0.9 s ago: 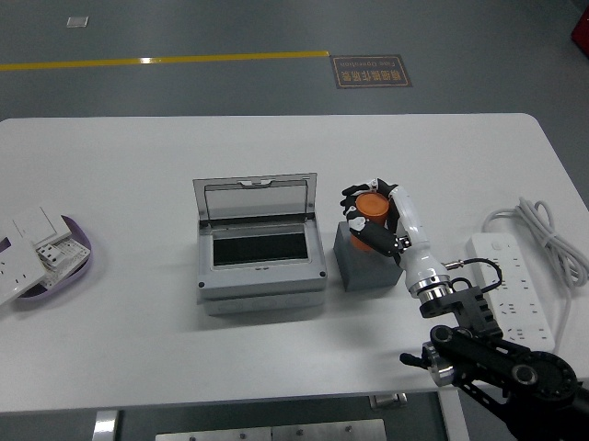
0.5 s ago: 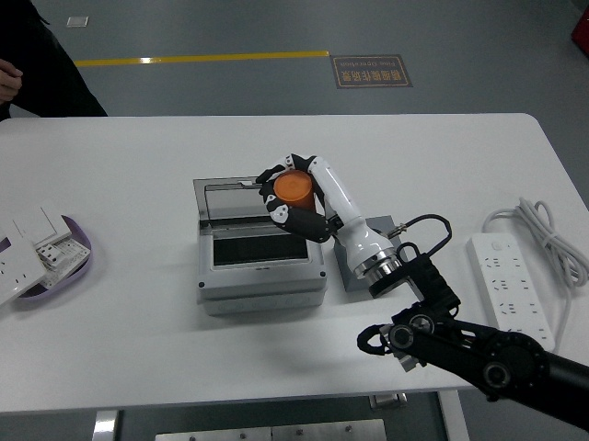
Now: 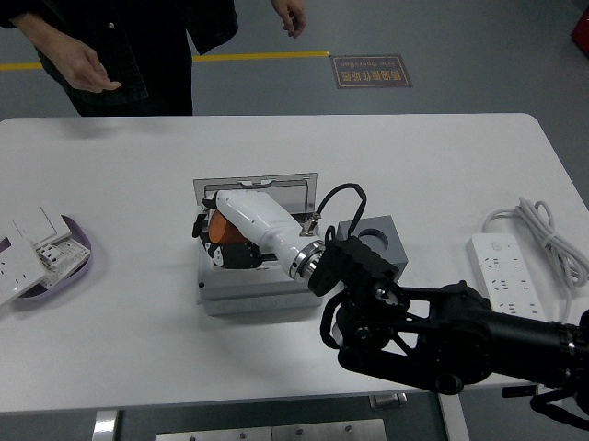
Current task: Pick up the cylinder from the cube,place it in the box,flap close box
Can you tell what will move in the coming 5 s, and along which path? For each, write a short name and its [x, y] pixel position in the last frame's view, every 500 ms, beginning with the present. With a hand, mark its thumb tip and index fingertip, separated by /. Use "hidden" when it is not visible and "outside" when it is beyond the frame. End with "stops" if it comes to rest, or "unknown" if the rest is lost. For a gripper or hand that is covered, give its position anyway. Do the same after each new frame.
orange cylinder: [234, 230] [257, 238] [256, 243] [241, 248] stops
transparent box lid: [256, 198] [256, 198] [256, 198] [256, 198] [256, 198] [256, 201] [258, 225] [260, 242] stops
white and black robot hand: [203, 235]/[195, 234] [235, 250]/[226, 238] [232, 258]/[222, 232] [205, 260]/[214, 216] [209, 202]/[233, 140] [231, 213]/[250, 159] [241, 226]/[256, 182] [284, 203]/[292, 174] [407, 152]/[398, 138] [487, 138]/[475, 128] [500, 138]/[489, 125]
human hand on the left: [120, 85]/[100, 90] [209, 155]/[190, 202] [227, 175]/[196, 220] [229, 175]/[198, 220] [229, 175]/[198, 220] [229, 176]/[198, 220] [210, 152]/[177, 194] [166, 97]/[135, 137] outside outside outside
human hand on the right: [289, 31]/[295, 37] [293, 151]/[319, 178] [289, 175]/[318, 210] [291, 175]/[319, 214] [291, 174]/[319, 216] [294, 172]/[320, 213] [294, 163]/[319, 193] [281, 135]/[295, 152] outside outside outside

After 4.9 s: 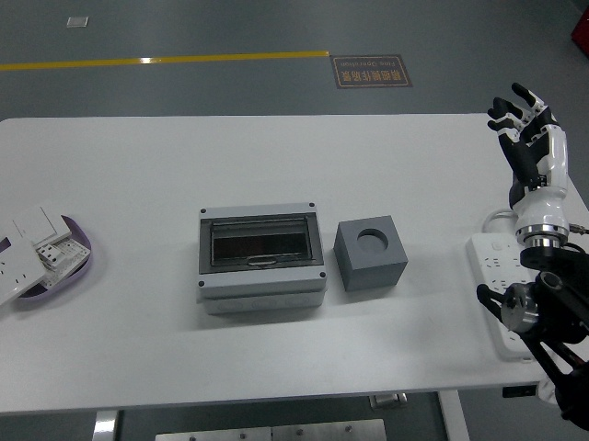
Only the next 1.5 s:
white and black robot hand: [500, 137]/[489, 124] [503, 142]/[492, 131] [497, 146]/[486, 136] [491, 150]/[480, 140]

